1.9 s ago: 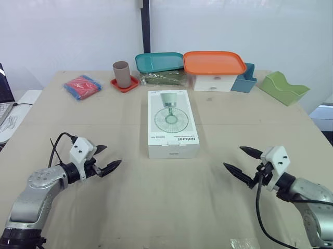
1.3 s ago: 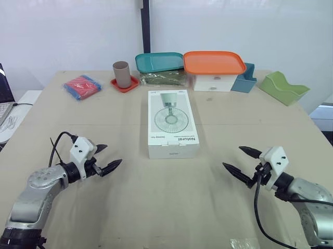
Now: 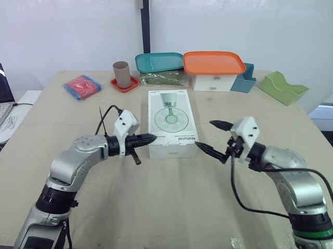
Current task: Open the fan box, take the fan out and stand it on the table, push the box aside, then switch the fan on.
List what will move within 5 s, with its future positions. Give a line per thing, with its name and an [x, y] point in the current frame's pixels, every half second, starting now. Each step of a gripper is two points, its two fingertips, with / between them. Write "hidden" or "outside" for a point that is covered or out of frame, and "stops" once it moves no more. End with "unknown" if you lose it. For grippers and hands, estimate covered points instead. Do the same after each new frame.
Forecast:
left gripper: [157, 137]/[155, 136] [159, 139]/[157, 138] [160, 139]/[158, 138] [161, 139]/[158, 138] [162, 139]/[160, 138] [163, 139]/[160, 137] stops
right gripper: [195, 142]/[209, 122] [176, 143]/[189, 121] [174, 144]/[183, 120] [175, 145]/[183, 120] [175, 146]/[182, 121] [178, 136]/[188, 111] [182, 125]/[195, 100] [183, 163]/[189, 137] [185, 186]/[187, 160] [190, 199]/[191, 172] [195, 176]/[202, 156]

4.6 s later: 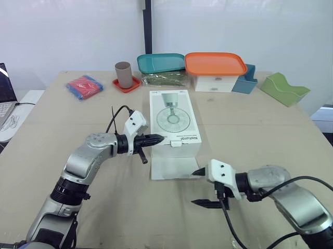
left gripper: [164, 138]/[162, 137] [165, 137]/[163, 136] [165, 137]/[163, 136] [164, 137]/[162, 136] [164, 137]/[162, 136] [164, 137]/[162, 136] [164, 137]/[162, 136] [160, 133]/[158, 132] [153, 122]/[152, 121] [152, 106]/[150, 104] [158, 110]/[156, 108]
right gripper: [191, 201]/[191, 174] [196, 170]/[205, 151] [191, 169]/[201, 152] [187, 169]/[197, 152] [183, 174]/[193, 155] [190, 172]/[200, 153] [190, 172]/[199, 155] [193, 153]/[194, 150] [190, 142]/[192, 140] [185, 134]/[186, 132] [183, 134]/[185, 133]

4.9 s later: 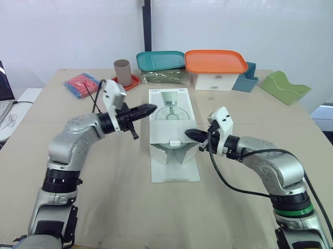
left gripper: [157, 107]/[155, 106] [161, 120]/[159, 118] [165, 132]/[163, 131] [165, 132]/[162, 131] [165, 131]/[163, 130] [165, 131]/[163, 130] [165, 131]/[163, 130] [166, 136]/[164, 135] [166, 144]/[164, 143] [166, 152]/[163, 150] [158, 148]/[156, 146]
right gripper: [184, 132]/[186, 131] [180, 142]/[182, 140] [175, 151]/[177, 149] [196, 157]/[198, 155] [201, 145]/[202, 143] [198, 140]/[200, 138] [199, 132]/[200, 130] [197, 128]/[198, 126] [191, 128]/[193, 127] [185, 129]/[187, 128] [182, 129]/[184, 128]

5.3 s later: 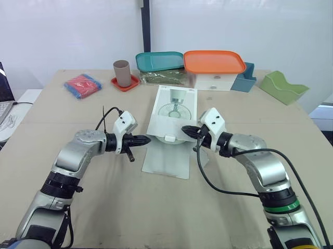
left gripper: [151, 140]/[149, 139] [141, 136]/[139, 134] [142, 132]/[140, 131] [145, 132]/[143, 131] [147, 132]/[145, 131] [148, 132]/[146, 131] [148, 135]/[146, 133] [158, 154]/[156, 152] [172, 152]/[170, 152] [172, 144]/[170, 147] [172, 141]/[171, 145]

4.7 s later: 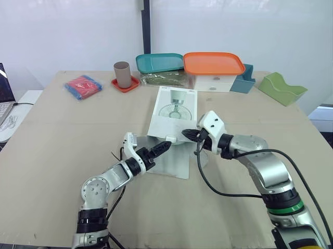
mint green desk fan: [174, 123] [174, 123] [174, 123] [177, 123] [174, 129] [172, 140] [171, 143] [171, 144] [171, 144] [170, 147] [166, 157]
left gripper: [171, 142]/[170, 145] [173, 141]/[171, 145] [173, 138]/[171, 143] [173, 140]/[171, 144] [168, 147]/[166, 150] [163, 162]/[161, 164] [162, 167]/[160, 169] [162, 163]/[159, 166] [162, 158]/[159, 162] [161, 156]/[158, 161] [155, 169]/[152, 173]

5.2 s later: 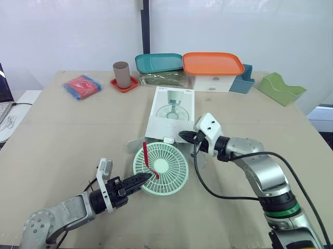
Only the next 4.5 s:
mint green desk fan: [164, 161] [164, 168] [161, 168] [160, 168] [159, 167] [158, 167] [160, 167] [162, 166] [163, 165] [163, 162]
left gripper: [152, 174]/[149, 178] [155, 185]/[150, 189] [131, 184]/[121, 174] [118, 169]/[111, 145] [118, 175]/[118, 147] [124, 180]/[130, 156] [135, 184]/[144, 166] [142, 184]/[150, 171] [144, 182]/[151, 172] [145, 178]/[152, 169]
right gripper: [178, 134]/[180, 132] [177, 134]/[179, 132] [178, 132]/[180, 131] [183, 131]/[185, 127] [196, 160]/[199, 141] [202, 189]/[202, 156] [196, 193]/[195, 158] [191, 190]/[191, 155] [189, 187]/[190, 153] [189, 185]/[190, 151]

